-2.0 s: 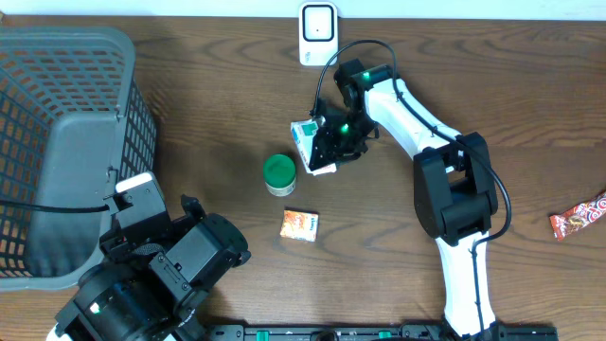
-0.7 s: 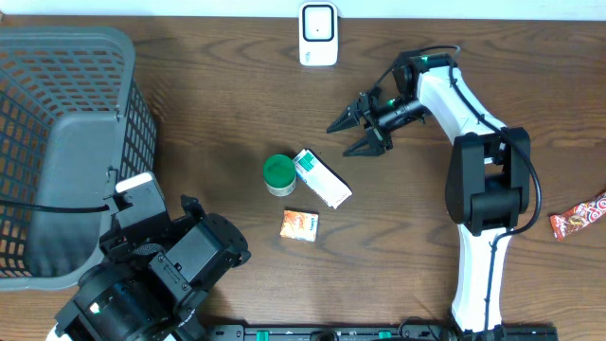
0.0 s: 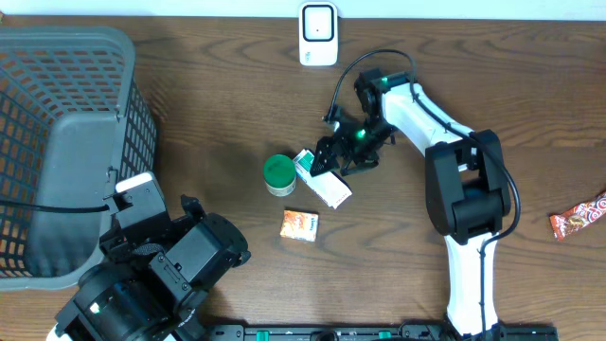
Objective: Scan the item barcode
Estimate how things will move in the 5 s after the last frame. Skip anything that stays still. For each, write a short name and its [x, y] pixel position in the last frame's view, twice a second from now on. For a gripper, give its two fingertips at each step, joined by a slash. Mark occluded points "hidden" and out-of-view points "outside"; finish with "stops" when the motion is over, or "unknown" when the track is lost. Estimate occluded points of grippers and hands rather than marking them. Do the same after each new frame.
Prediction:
white Panadol box: [322, 178] [322, 180] [339, 172] [347, 172] [347, 172] [347, 172] [347, 172] [347, 172] [347, 172] [347, 178] [334, 187]
robot's right gripper: [314, 175]/[341, 174] [334, 192]/[334, 192] [356, 180]/[356, 180] [351, 176]/[367, 168] [335, 170]/[376, 158] [341, 185]/[382, 174] [334, 188]/[376, 174] [335, 186]/[375, 173] [342, 182]/[362, 174] [343, 189]/[356, 185] [319, 200]/[332, 198]

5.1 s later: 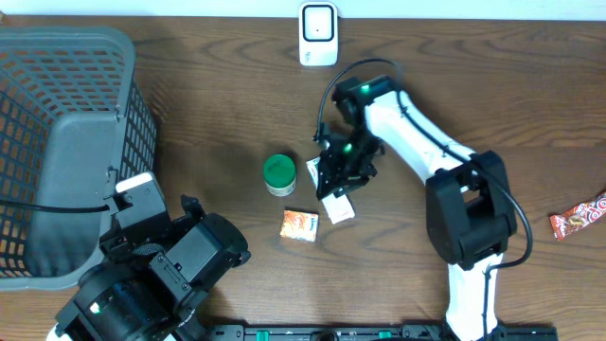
white Panadol box: [330, 189] [330, 189] [326, 189] [334, 189] [337, 189] [337, 189] [337, 189] [334, 192] [334, 200] [331, 192] [339, 200]
robot's right gripper: [321, 196]/[334, 195] [315, 192]/[347, 184] [331, 203]/[337, 201] [351, 195]/[351, 195] [351, 185]/[386, 174] [326, 208]/[369, 197] [322, 204]/[364, 196] [327, 198]/[345, 195] [321, 210]/[334, 209] [332, 180]/[344, 188] [333, 178]/[344, 185]

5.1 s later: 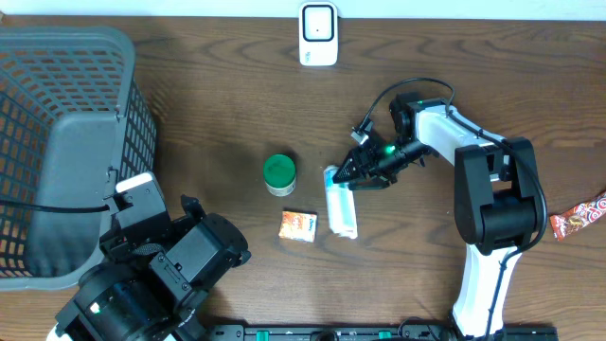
white Panadol box: [341, 202] [353, 201] [365, 201] [370, 201] [370, 201] [370, 201] [370, 200] [366, 194] [340, 212] [338, 206] [336, 201]
robot's right gripper: [336, 181]/[351, 188] [343, 181]/[362, 186] [386, 178]/[413, 183] [364, 183]/[408, 189] [354, 189]/[399, 195] [348, 202]/[390, 205] [355, 195]/[380, 193] [357, 183]/[370, 182] [330, 203]/[341, 204] [331, 198]/[338, 201] [329, 190]/[334, 193]

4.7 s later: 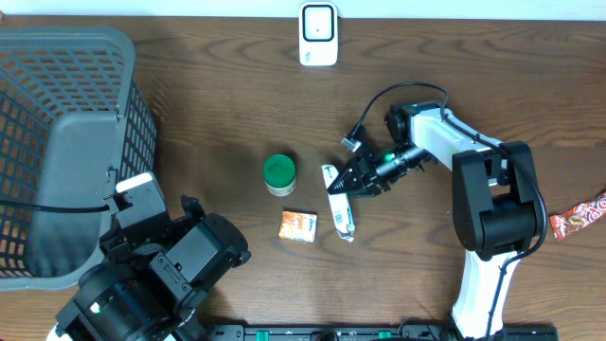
white Panadol box: [338, 203] [336, 187] [335, 137] [343, 111] hidden hidden hidden [313, 23] [360, 31] [482, 62] [559, 83]
robot's right gripper: [331, 192]/[336, 195] [329, 188]/[334, 190] [323, 119]/[336, 116] [335, 98]/[348, 94] [339, 72]/[352, 65] [326, 3]/outside [306, 28]/[312, 17] [299, 23]/[303, 12] [305, 23]/[308, 12] [430, 54]/[430, 54] [497, 123]/[515, 121]

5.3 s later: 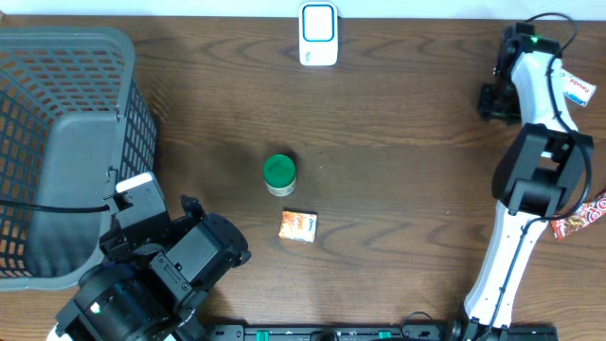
robot's right gripper: [493, 118]/[508, 120] [557, 65]/[557, 65] [575, 48]/[575, 48] [581, 79]/[581, 79] [588, 118]/[588, 118] [565, 100]/[597, 123] [394, 94]/[435, 106] [278, 142]/[318, 127] [268, 163]/[304, 139] [257, 173]/[297, 156] [263, 185]/[302, 169]

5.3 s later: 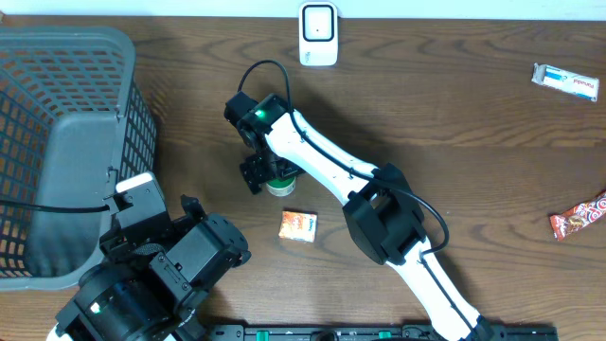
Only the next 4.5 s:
white jar with green lid: [279, 175] [286, 182] [302, 179] [334, 164] [359, 152] [345, 127] [321, 65] hidden hidden hidden
robot's right gripper: [262, 188]/[294, 175] [267, 186]/[292, 176] [295, 182]/[321, 180] [337, 155]/[362, 165] [341, 150]/[365, 162] [328, 132]/[349, 145] [300, 55]/[318, 57] [301, 2]/outside outside outside

